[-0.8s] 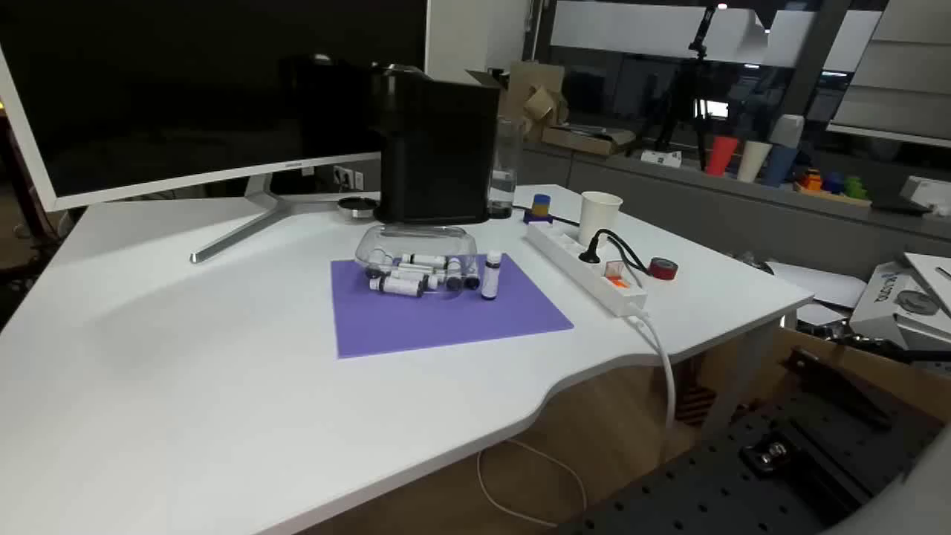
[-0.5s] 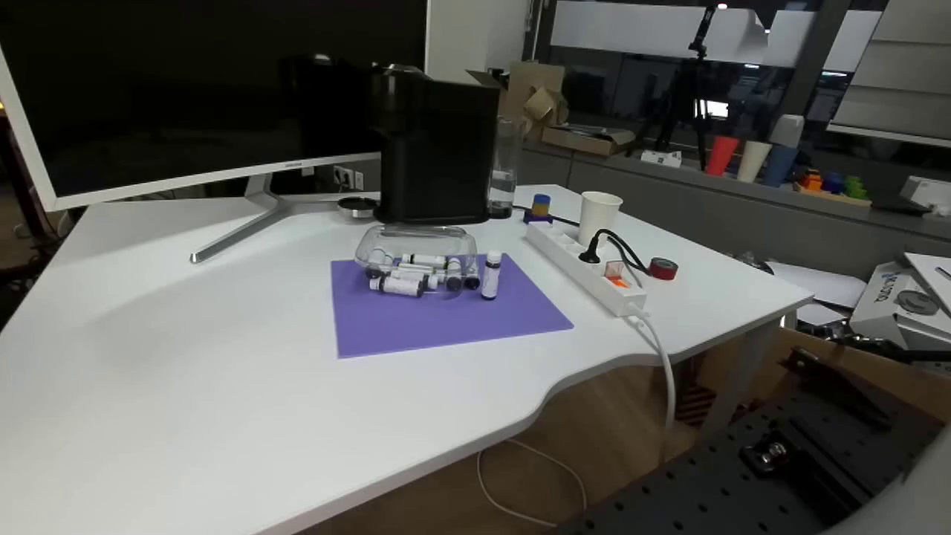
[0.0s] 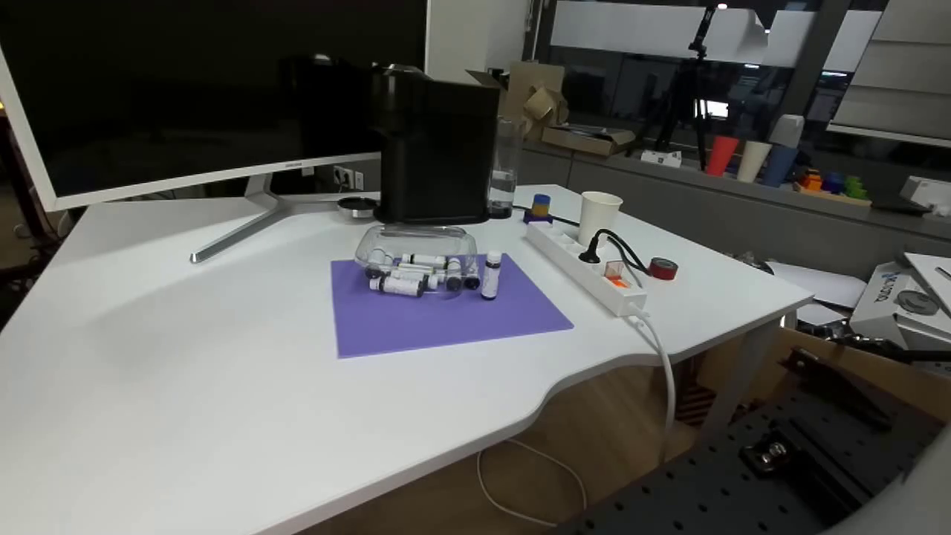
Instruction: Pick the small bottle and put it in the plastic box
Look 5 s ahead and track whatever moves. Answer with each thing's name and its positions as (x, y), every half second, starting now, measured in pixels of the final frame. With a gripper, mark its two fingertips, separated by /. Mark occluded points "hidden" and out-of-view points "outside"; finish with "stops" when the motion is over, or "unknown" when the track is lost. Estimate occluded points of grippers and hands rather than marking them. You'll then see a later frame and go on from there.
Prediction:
small white-capped bottle: (490, 275) (490, 275) (490, 275) (490, 275) (490, 275) (490, 275) (490, 275) (493, 275) (486, 259) (471, 230) (466, 198)
gripper: outside (451, 32)/(368, 26) (509, 105)/(444, 105) (529, 135)/(469, 134) (534, 176)/(477, 178) (541, 224)/(487, 228) (535, 244)/(484, 250) (518, 256)/(489, 260) (499, 254)/(485, 256) (475, 211)/(460, 212) (478, 185)/(462, 185)

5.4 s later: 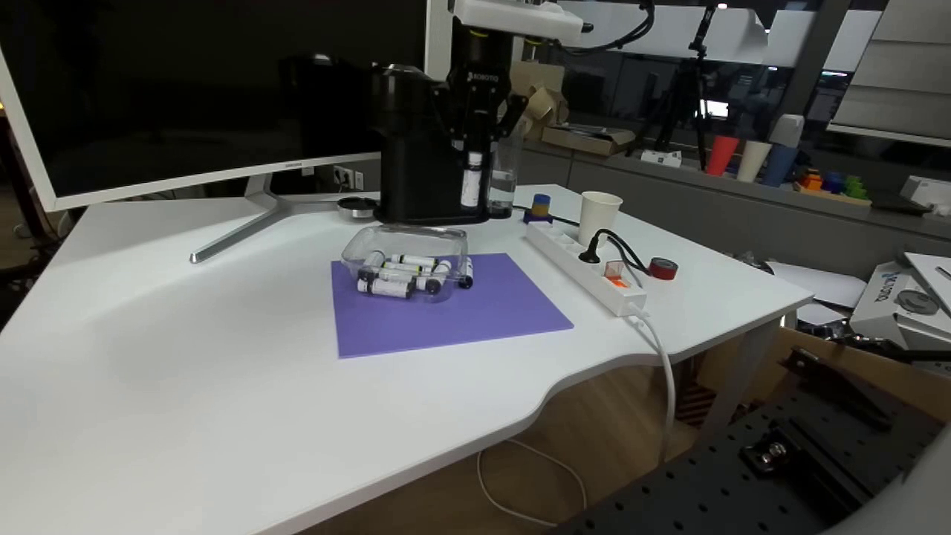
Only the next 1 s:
small white-capped bottle: (471, 181) (456, 200) (435, 225)
gripper: (481, 167)/(465, 167) (468, 186)/(452, 186) (444, 212)/(429, 213)

